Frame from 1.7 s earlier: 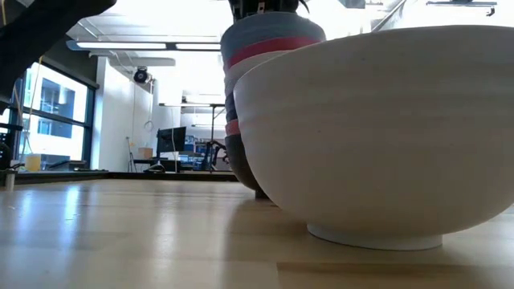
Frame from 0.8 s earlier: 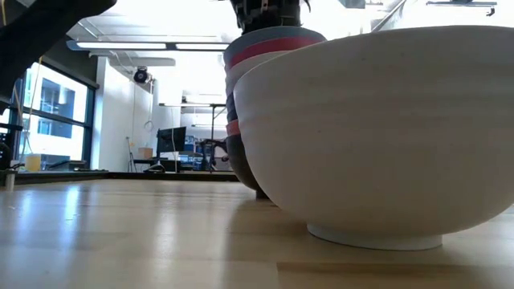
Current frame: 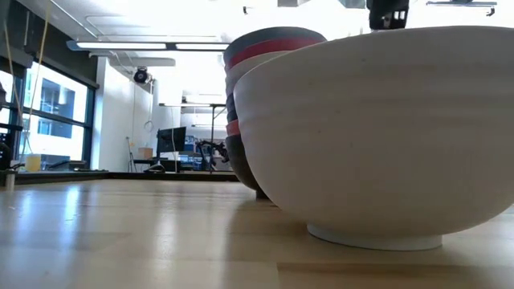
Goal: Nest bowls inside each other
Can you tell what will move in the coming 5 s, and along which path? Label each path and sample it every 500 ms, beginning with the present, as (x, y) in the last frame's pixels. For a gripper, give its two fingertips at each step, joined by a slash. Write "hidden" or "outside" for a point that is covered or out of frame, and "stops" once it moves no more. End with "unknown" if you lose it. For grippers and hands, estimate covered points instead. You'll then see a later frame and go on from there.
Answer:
white bowl: (381, 133) (381, 133) (381, 133) (364, 128) (362, 128) (364, 130) (387, 78) (373, 29) (319, 1) (296, 6) (278, 26)
robot's right gripper: (367, 11)/(368, 28) (388, 4)/(388, 28) (417, 89)/(418, 109) (411, 129)/(414, 146) (397, 105)/(400, 128) (413, 138)/(415, 157) (401, 142)/(401, 143) (376, 53)/(376, 53) outside (309, 24)/(309, 24) (289, 54)/(289, 54)

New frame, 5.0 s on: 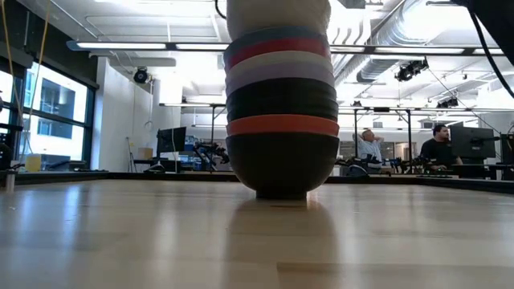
white bowl: (278, 26) (278, 38) (276, 41) (274, 39) (272, 43) (271, 51) (271, 53) (272, 51) (272, 49) stops
robot's right gripper: (289, 54)/(289, 54) (291, 66)/(291, 66) (288, 74)/(288, 74) (288, 71)/(288, 71) (288, 70)/(288, 70) (286, 59)/(291, 67) (288, 58)/(294, 70) (280, 47)/(286, 58) (283, 51)/(283, 52) (288, 63)/(288, 64) (280, 29)/(281, 38)

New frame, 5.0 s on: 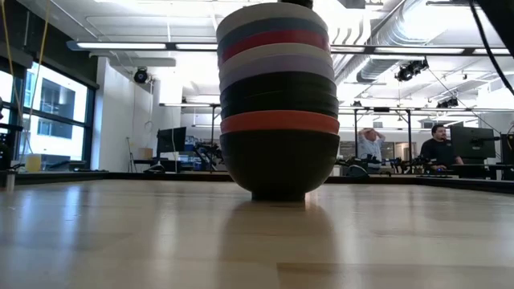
robot's left gripper: outside outside outside outside outside outside outside outside outside (146, 3)/outside (141, 8)/outside
robot's right gripper: (280, 29)/(281, 38) outside outside outside outside outside/(402, 4) (408, 14)/(408, 20) (417, 16)/(415, 23) (415, 33)/(413, 41) (397, 51)/(395, 59) (400, 53)/(395, 60)

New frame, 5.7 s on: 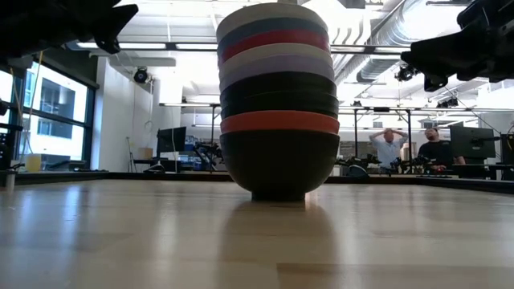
robot's left gripper: (138, 8)/outside (129, 2)/outside (134, 15)/outside (141, 39)/(127, 27) (134, 38)/(116, 27) (134, 67)/(121, 59) (130, 89)/(117, 83) (133, 77)/(120, 72) (131, 87)/(118, 82) (133, 29)/(120, 23) (117, 20)/(101, 13)

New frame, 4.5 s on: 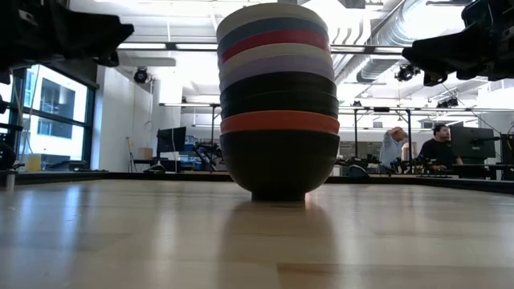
robot's left gripper: (133, 29)/(120, 23) (117, 20)/(101, 13) (124, 52)/(110, 47) (133, 67)/(123, 62) stops
robot's right gripper: (407, 58)/(398, 64) (407, 62)/(398, 68) (407, 59)/(398, 65) (404, 61)/(396, 67) (400, 80)/(394, 85) (403, 80)/(396, 85) (411, 78)/(401, 83) stops

